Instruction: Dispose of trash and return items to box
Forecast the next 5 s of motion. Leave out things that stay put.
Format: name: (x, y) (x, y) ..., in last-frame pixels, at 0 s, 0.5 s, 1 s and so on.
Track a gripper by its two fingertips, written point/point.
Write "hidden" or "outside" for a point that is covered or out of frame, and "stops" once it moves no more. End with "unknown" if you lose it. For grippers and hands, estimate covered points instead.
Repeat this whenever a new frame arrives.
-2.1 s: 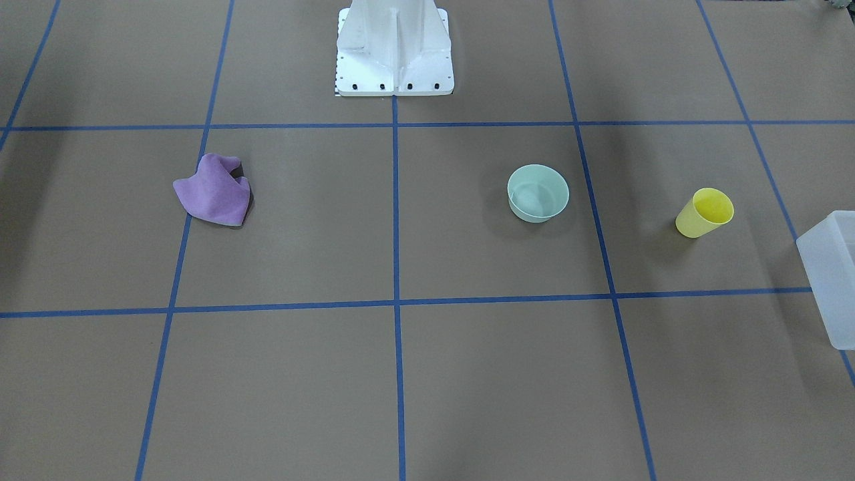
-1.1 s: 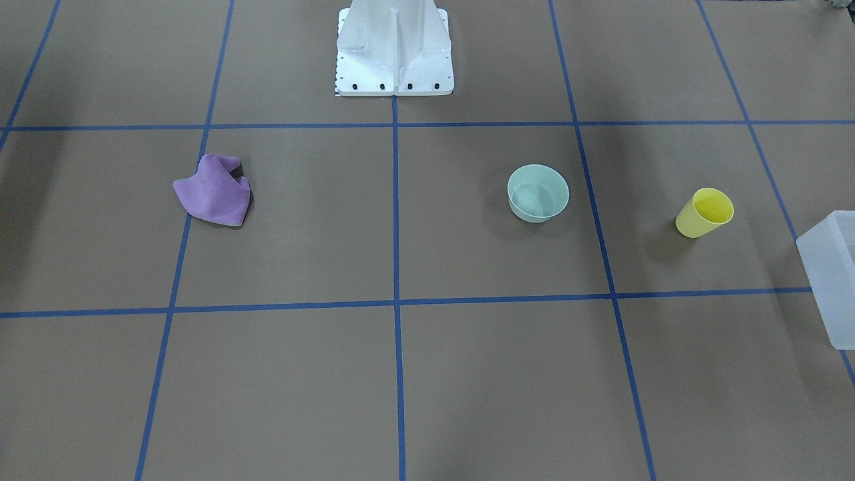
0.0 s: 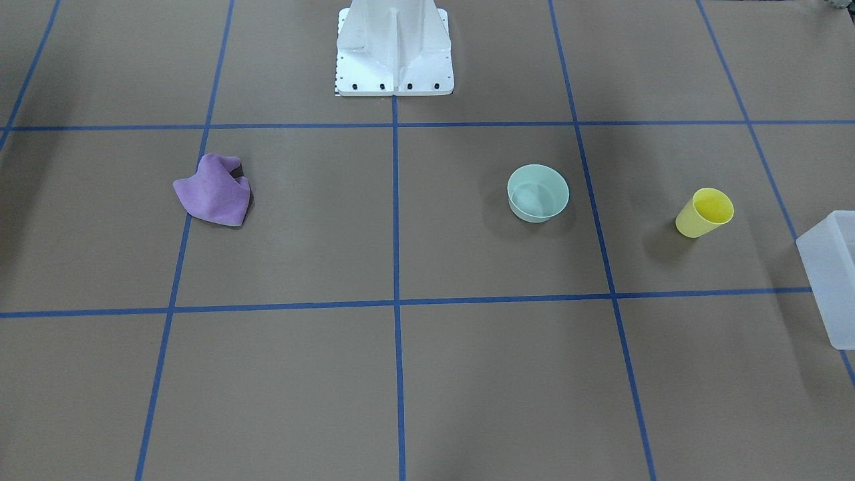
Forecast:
yellow cup: (704, 212) (704, 212) (704, 212) (704, 212) (704, 212) (705, 211) (710, 206) (798, 213) hidden hidden hidden

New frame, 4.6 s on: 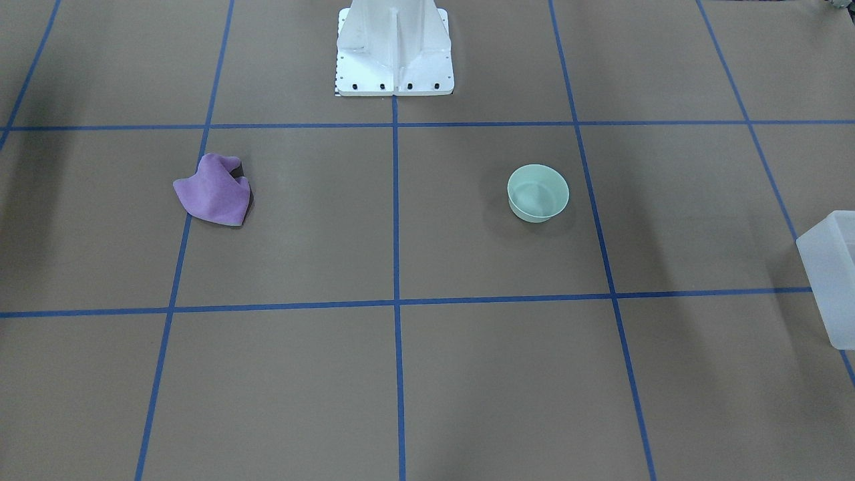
mint green bowl: (537, 192) (537, 192) (537, 192) (537, 192) (537, 192) (537, 192) (537, 192) (537, 192) (533, 192) (525, 190) (619, 202)
right gripper: outside outside outside outside outside outside (725, 216)/(776, 223) (611, 198)/(658, 205) (551, 191)/(585, 195) (547, 193)/(557, 195) (643, 207)/(648, 209)

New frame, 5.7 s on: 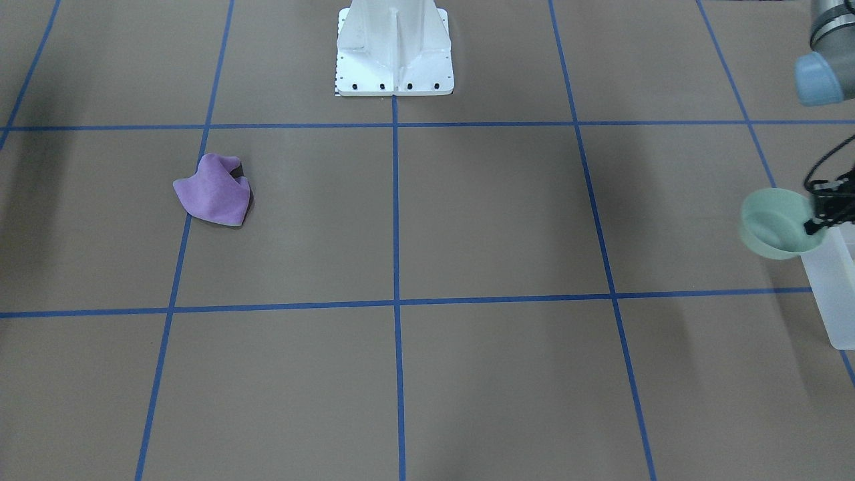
left gripper: outside outside outside outside outside outside outside outside (46, 183)/(77, 185) (121, 178)/(174, 181) (168, 168)/(203, 171)

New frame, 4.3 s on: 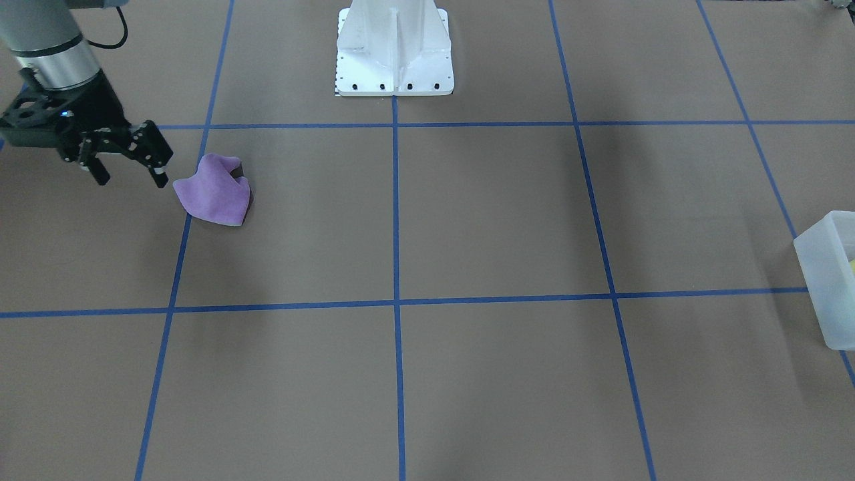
purple cloth: (214, 191) (214, 191) (214, 191) (214, 191) (214, 191) (196, 188) (130, 175) (65, 162) hidden hidden hidden
left gripper: (103, 182)/(163, 184) (150, 172)/(192, 175) (198, 162)/(221, 165) (200, 161)/(223, 164) (199, 164)/(219, 167) (186, 164)/(192, 165) (102, 147)/(108, 149) (19, 131)/(25, 133) outside outside outside

